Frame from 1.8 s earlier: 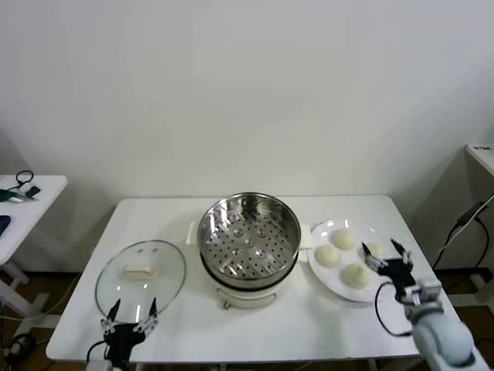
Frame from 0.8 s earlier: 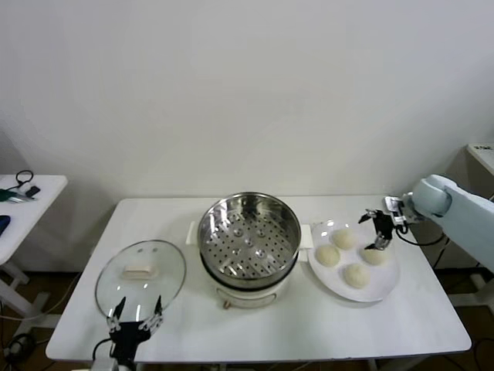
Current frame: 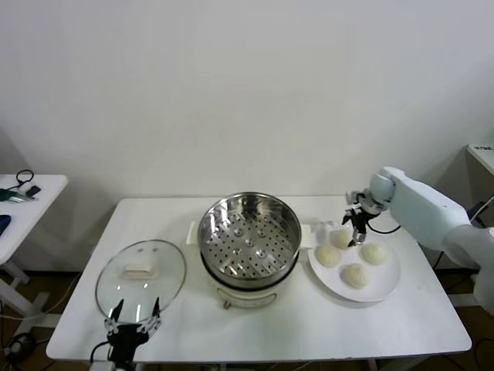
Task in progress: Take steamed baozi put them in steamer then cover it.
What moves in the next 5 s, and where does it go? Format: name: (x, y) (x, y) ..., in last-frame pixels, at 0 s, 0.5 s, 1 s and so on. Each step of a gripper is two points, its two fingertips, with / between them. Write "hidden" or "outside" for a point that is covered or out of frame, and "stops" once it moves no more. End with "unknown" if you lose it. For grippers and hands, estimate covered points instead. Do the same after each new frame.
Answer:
white baozi: (343, 238) (342, 235) (333, 212) (297, 195) (264, 212) (253, 220) stops
white baozi: (328, 256) (328, 256) (328, 256) (328, 256) (328, 256) (328, 256) (328, 256) (328, 256) (328, 256) (328, 256) (328, 235)
robot's left gripper: (122, 298)/(157, 296) (122, 300)/(156, 298) (122, 301)/(156, 299) (119, 300)/(154, 299) (117, 300)/(153, 298) (115, 300)/(151, 298) (116, 298)/(152, 297) (115, 294)/(152, 293) (114, 299)/(151, 297) stops
robot's right gripper: (344, 227)/(349, 249) (346, 229)/(350, 246) (330, 192)/(338, 210) (272, 187)/(291, 199) (252, 213)/(272, 219) (242, 216)/(263, 221) (256, 191)/(283, 206) (332, 202)/(346, 228) (338, 233)/(345, 258) (329, 243)/(333, 267) (330, 236)/(333, 254)

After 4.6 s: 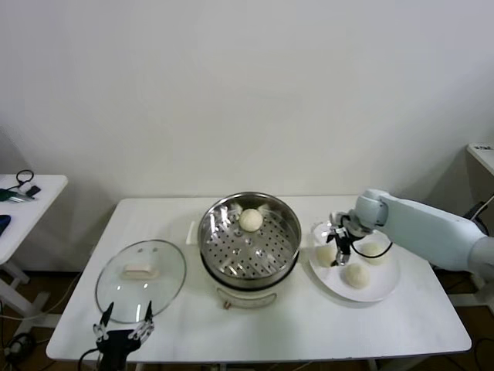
white baozi: (328, 256) (329, 229) (289, 213) (235, 210) (226, 235) (225, 240) stops
white baozi: (356, 275) (356, 275) (356, 275) (356, 275) (356, 275) (356, 275) (356, 275) (356, 275) (356, 275) (355, 274) (331, 219)
robot's right gripper: (329, 245)/(333, 266) (330, 225)/(333, 244) (277, 173)/(280, 195) (230, 211)/(233, 233) (227, 227)/(229, 249) (240, 209)/(244, 237) (336, 212)/(344, 241) (359, 252)/(367, 280) (358, 261)/(364, 288) (355, 263)/(360, 285) (324, 202)/(336, 224)

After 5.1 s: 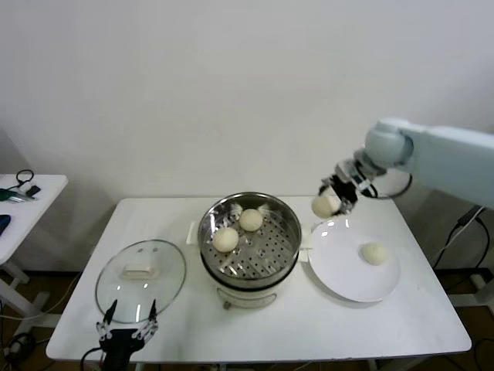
white baozi: (326, 206) (259, 222) (250, 256) (246, 264) stops
white baozi: (374, 254) (374, 254) (374, 254) (374, 254) (374, 254) (374, 254) (374, 254) (373, 253) (369, 246) (339, 213) (297, 203)
robot's right gripper: (309, 188)/(324, 210) (244, 224)/(270, 235) (237, 256)/(262, 261) (234, 252)/(265, 258) (300, 197)/(325, 218) (370, 214)/(383, 240) (381, 234)/(390, 260) (375, 240)/(381, 263) (372, 239)/(376, 258) (342, 192)/(346, 212) (281, 201)/(286, 223)

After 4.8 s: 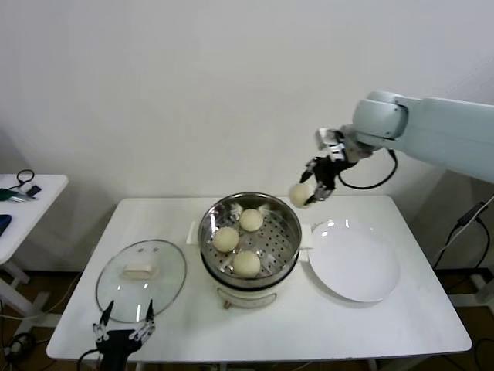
white baozi: (302, 195) (290, 216) (277, 237) (275, 241) stops
robot's left gripper: (113, 299)/(151, 298) (107, 298)/(146, 296) (106, 298)/(144, 296) (105, 298)/(144, 296) (110, 290)/(148, 289) (112, 273)/(149, 275) (98, 262)/(136, 269) (111, 266)/(130, 280) (121, 263)/(132, 278) (125, 251)/(132, 266) (134, 257)/(137, 262)
robot's right gripper: (298, 187)/(303, 208) (274, 221)/(280, 242) (275, 230)/(280, 251) (273, 205)/(278, 233) (306, 157)/(292, 181) (358, 176)/(334, 190) (390, 246)/(364, 250) (399, 272)/(371, 273) (405, 285)/(376, 284) stops

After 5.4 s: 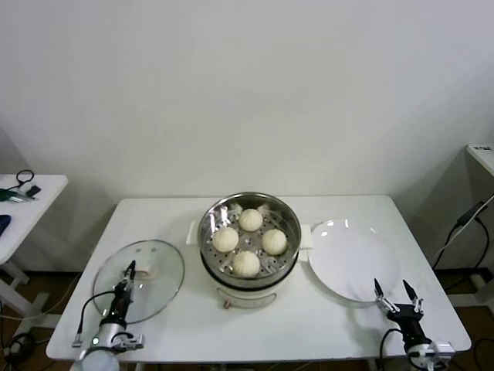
glass lid with white handle: (138, 281) (125, 261) (123, 230) (185, 226) (236, 226) (248, 230) (249, 233) stops
robot's left gripper: (133, 260)/(134, 261) (110, 240)/(111, 241) (108, 203)/(110, 205) (171, 196)/(172, 198) (230, 196)/(230, 198) (251, 199)/(251, 202) (245, 203)/(245, 205) (240, 207)/(241, 209) (239, 209)/(240, 216) (233, 205)/(243, 225) (191, 209)/(220, 228)
robot's right gripper: (402, 285)/(373, 283) (401, 282)/(371, 281) (397, 282)/(367, 282) (396, 277)/(366, 277) (398, 276)/(368, 275) (397, 275)/(368, 275) (398, 275)/(368, 274) (397, 275)/(367, 274) (394, 273)/(364, 272) (394, 275)/(365, 273) (391, 269)/(360, 268)

